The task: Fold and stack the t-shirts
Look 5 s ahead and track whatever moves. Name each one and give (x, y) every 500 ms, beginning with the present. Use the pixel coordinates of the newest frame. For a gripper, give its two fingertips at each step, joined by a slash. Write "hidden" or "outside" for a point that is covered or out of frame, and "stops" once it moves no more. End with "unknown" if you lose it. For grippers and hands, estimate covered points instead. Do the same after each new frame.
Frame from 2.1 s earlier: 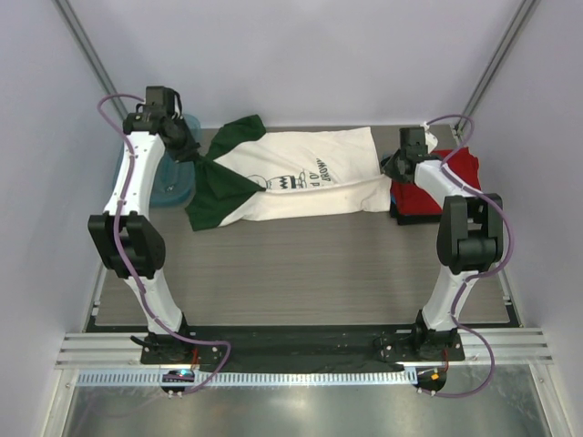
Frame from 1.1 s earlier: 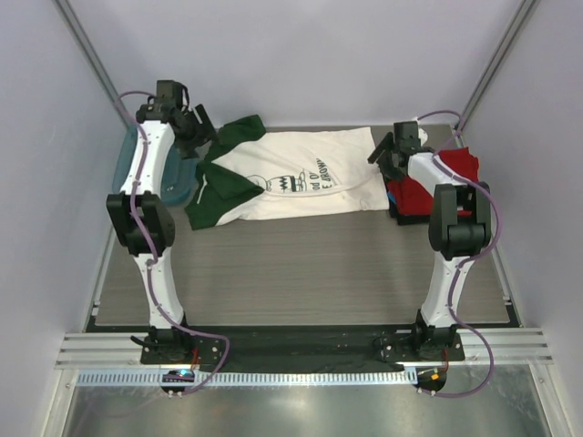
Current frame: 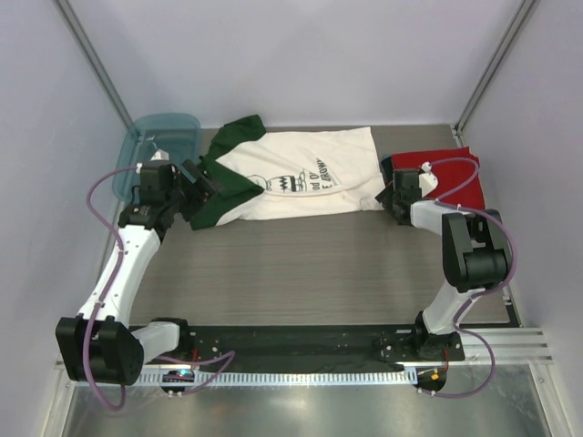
white t-shirt with green sleeves: (284, 176) (284, 176) (285, 176) (288, 179) (292, 189) (293, 191) (295, 193) (292, 199) stops
robot's left gripper: (206, 203)/(222, 186) (206, 212)/(223, 195) (208, 217)/(223, 200) (210, 230)/(225, 215) (209, 243)/(220, 230) (211, 233)/(219, 220) (203, 222)/(203, 222) (196, 247)/(197, 246) (194, 249)/(195, 248) (193, 244)/(193, 244) (187, 225)/(197, 208)
robot's right gripper: (382, 198)/(393, 210) (389, 199)/(400, 211) (380, 201)/(387, 210) (390, 212)/(390, 212) (402, 238)/(402, 238) (402, 240)/(402, 240) (408, 242)/(408, 242) (397, 244)/(405, 255) (399, 250)/(405, 258) (402, 246)/(402, 246) (406, 202)/(406, 202)

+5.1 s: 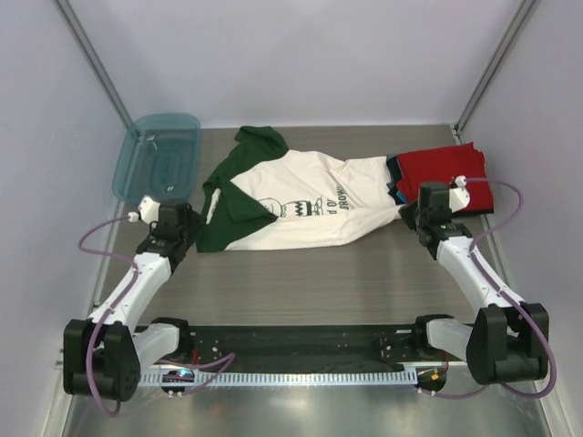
white t-shirt with green sleeves: (289, 197) (291, 198) (291, 193) (290, 186) (286, 182) (287, 184) (285, 97) (295, 166) (292, 190) (294, 211) (293, 216)
robot's left gripper: (190, 233)/(200, 217) (204, 256)/(208, 246) (208, 244)/(208, 244) (184, 192)/(184, 192) (109, 134)/(109, 134) (163, 91)/(163, 91) (145, 47)/(145, 47) (197, 181)/(197, 181) (189, 213)/(189, 213) (185, 267)/(191, 256) (180, 254)/(195, 232)
robot's right gripper: (404, 209)/(404, 209) (402, 223)/(402, 223) (404, 226)/(404, 226) (410, 189)/(410, 189) (465, 135)/(465, 135) (439, 111)/(439, 111) (444, 75)/(444, 75) (398, 185)/(398, 185) (400, 222)/(400, 222) (408, 247)/(412, 255) (406, 238)/(416, 250)

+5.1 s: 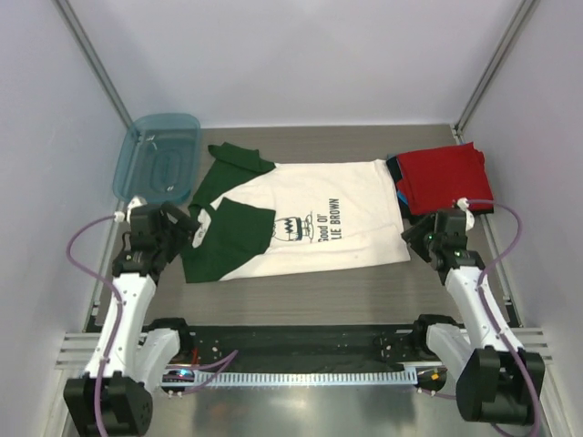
robot's left gripper: (182, 243)/(199, 223) (211, 210)/(227, 199) (215, 197)/(230, 189) (220, 198)/(231, 192) (222, 201)/(233, 196) (223, 201)/(232, 196) (224, 200)/(228, 198) (223, 198)/(223, 198) (216, 182)/(216, 182) (213, 187)/(213, 187) (210, 185)/(210, 185)
robot's right gripper: (402, 234)/(412, 244) (373, 213)/(380, 216) (301, 197)/(308, 199) (272, 210)/(278, 211) (270, 209)/(275, 211) (272, 210)/(272, 210) (271, 209)/(271, 209) (271, 208)/(271, 208) (269, 197)/(269, 197) (265, 191)/(265, 191) (264, 189)/(264, 189)

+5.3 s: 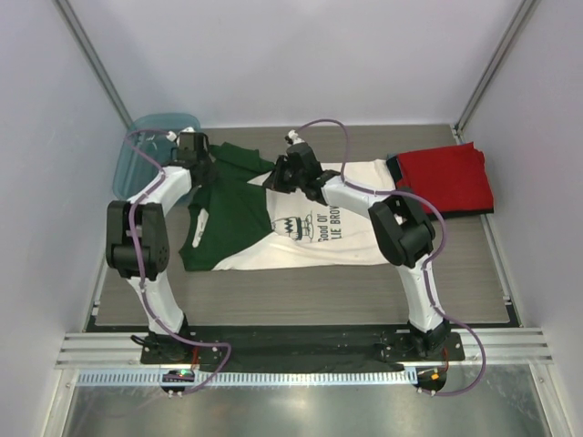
robot's left gripper: (214, 177)/(214, 177) (211, 184)/(225, 177) (253, 209)/(268, 206) (254, 223)/(265, 221) (254, 220)/(265, 217) (254, 220)/(264, 218) (254, 220)/(264, 218) (254, 220)/(264, 217) (239, 222)/(253, 218) (219, 256)/(228, 250) (205, 255)/(212, 248)
robot's right gripper: (264, 186)/(264, 186) (275, 200)/(284, 202) (375, 213)/(385, 216) (388, 227)/(400, 230) (389, 225)/(400, 228) (391, 224)/(394, 225) (402, 223)/(402, 223) (408, 221)/(408, 221) (405, 225)/(415, 231) (404, 255)/(404, 255) (413, 256)/(414, 257)

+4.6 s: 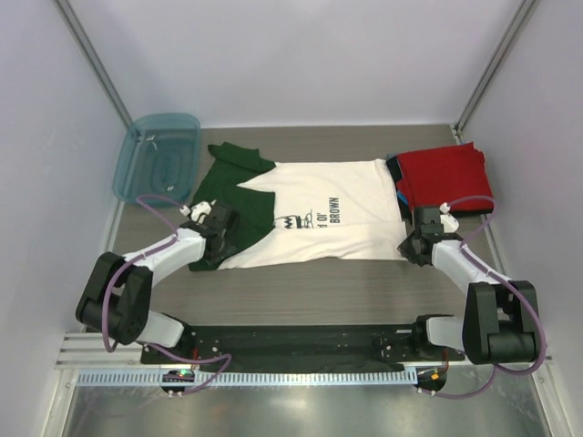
robot's left gripper: (216, 257)/(226, 252) (205, 255)/(212, 248) (210, 253)/(227, 243) (218, 199)/(244, 186) (221, 164)/(246, 150) (219, 161)/(243, 147) (220, 159)/(244, 148) (220, 148)/(239, 139) (214, 157)/(227, 145) (217, 153)/(222, 148) (215, 152)/(219, 148)
robot's right gripper: (405, 254)/(405, 254) (413, 258)/(414, 259) (405, 203)/(409, 206) (384, 159)/(388, 162) (379, 159)/(385, 162) (378, 162)/(381, 163) (380, 164)/(380, 164) (381, 159)/(381, 159) stops

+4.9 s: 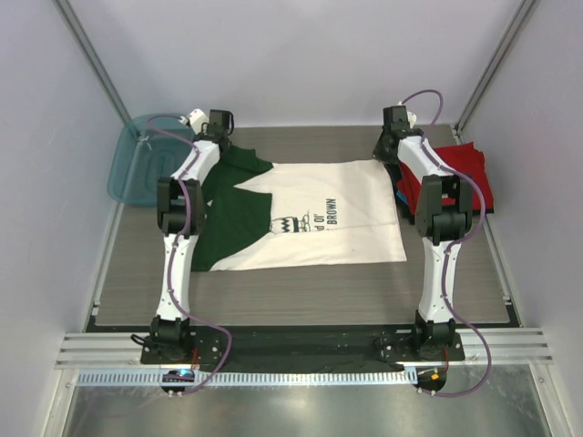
white t-shirt with green sleeves: (290, 212) (290, 212) (290, 212) (290, 212) (290, 211) (290, 211) (291, 215) (291, 220) (292, 224) (293, 227) (293, 229)
robot's left gripper: (216, 151)/(219, 149) (214, 154)/(221, 147) (217, 151)/(218, 149) (215, 141)/(215, 141) (213, 139)/(213, 139) (222, 132)/(222, 132) (218, 146)/(218, 146) (213, 155)/(213, 155) (209, 177)/(209, 177) (205, 199)/(205, 199) (207, 227)/(207, 227)
robot's right gripper: (378, 159)/(378, 159) (378, 159)/(378, 159) (377, 159)/(377, 159) (378, 161)/(378, 161) (380, 160)/(380, 160) (387, 161)/(387, 161) (392, 163)/(392, 163) (394, 172)/(394, 172) (397, 178)/(397, 178) (398, 193)/(398, 193) (397, 211)/(400, 213)

